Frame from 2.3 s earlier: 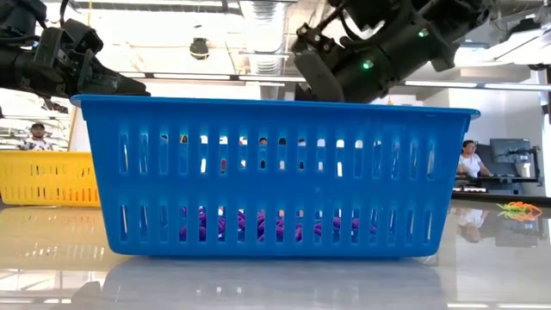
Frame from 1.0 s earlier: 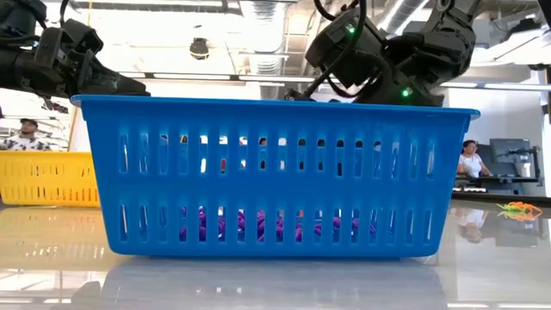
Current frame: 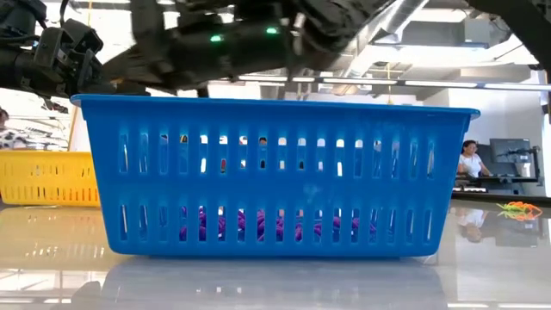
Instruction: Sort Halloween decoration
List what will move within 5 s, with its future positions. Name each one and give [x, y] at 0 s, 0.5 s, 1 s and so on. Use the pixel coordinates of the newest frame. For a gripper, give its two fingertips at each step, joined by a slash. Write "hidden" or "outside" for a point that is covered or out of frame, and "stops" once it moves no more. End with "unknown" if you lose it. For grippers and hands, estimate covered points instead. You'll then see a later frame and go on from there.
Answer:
purple toy spider: hidden hidden hidden hidden hidden hidden hidden hidden [532, 225] [523, 224] [514, 223]
robot's right gripper: [116, 73]/[121, 76] [83, 122]/[90, 125] [96, 127]/[117, 135] [339, 77]/[333, 90] outside outside outside outside outside [514, 199]/[511, 200] [500, 202]/[487, 206]

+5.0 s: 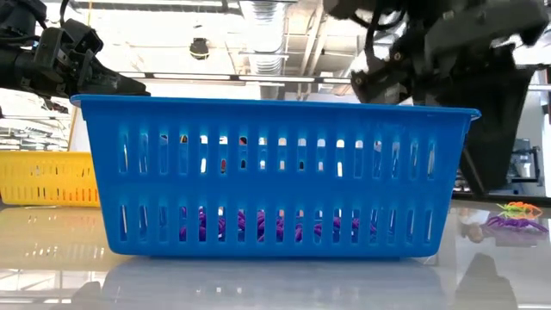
robot's right gripper: [500, 202]/[487, 206] [525, 244]/[507, 240] [511, 245]/[504, 243] [490, 251]/[490, 251] [418, 176]/[418, 176] [416, 120]/[414, 124] [405, 128]/[403, 127] [389, 176]/[399, 176] [396, 187]/[415, 186] [397, 225]/[418, 222] [395, 213]/[398, 213]

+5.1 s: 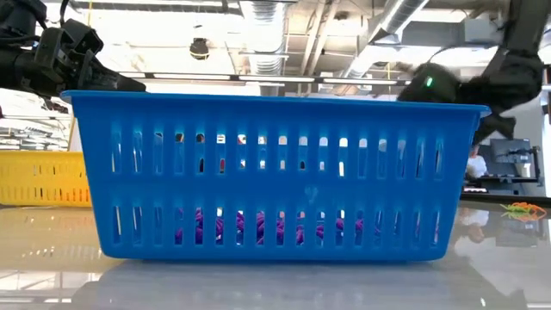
purple toy spider: hidden hidden [308, 2] [270, 64] [285, 197] [288, 224] stops
robot's right gripper: [389, 208]/[389, 208] [357, 141]/[357, 142] outside [251, 8]/[248, 13] [274, 74]/[266, 98] [349, 54]/[329, 96] outside outside/[2, 64] outside outside outside

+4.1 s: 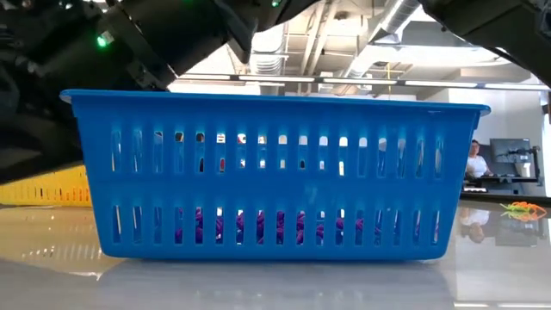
green toy spider: hidden hidden [1, 220] [10, 216] [20, 213] [19, 213] [16, 214] [3, 217] [29, 160] [71, 75] hidden
robot's right gripper: outside outside outside [30, 104]/[30, 104] [61, 34]/[71, 42] outside/[42, 165] outside/[20, 231] outside outside [135, 56]/[136, 56] [268, 102]/[269, 102]

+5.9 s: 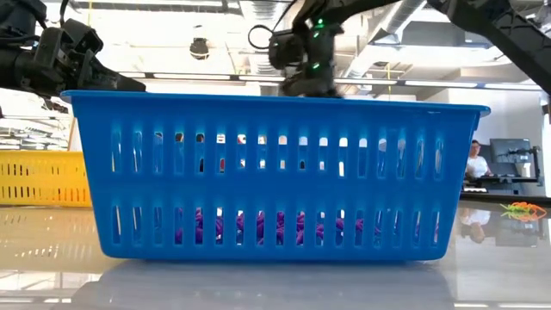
robot's right gripper: [314, 147]/[320, 146] [395, 112]/[403, 116] [462, 175]/[482, 180] [491, 216]/[520, 217] [462, 176]/[488, 174] [412, 186]/[433, 183] [407, 209]/[427, 205] [409, 209]/[424, 207] [413, 204]/[415, 204] [395, 166]/[395, 166] [402, 184]/[415, 182]

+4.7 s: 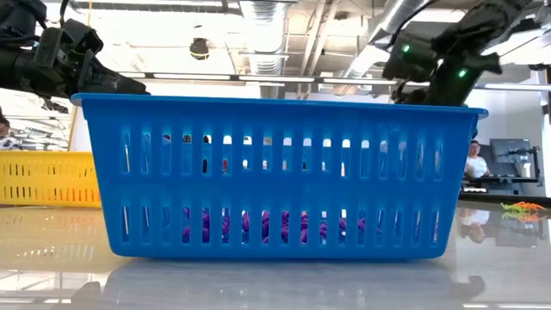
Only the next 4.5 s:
robot's right gripper: [405, 170]/[408, 169] [398, 198]/[417, 194] [399, 219]/[413, 216] [400, 197]/[401, 197] [392, 143]/[393, 143] [378, 84]/[378, 84] [314, 138]/[316, 139] [295, 138]/[304, 147] [325, 169]/[338, 172] [324, 185]/[343, 190]

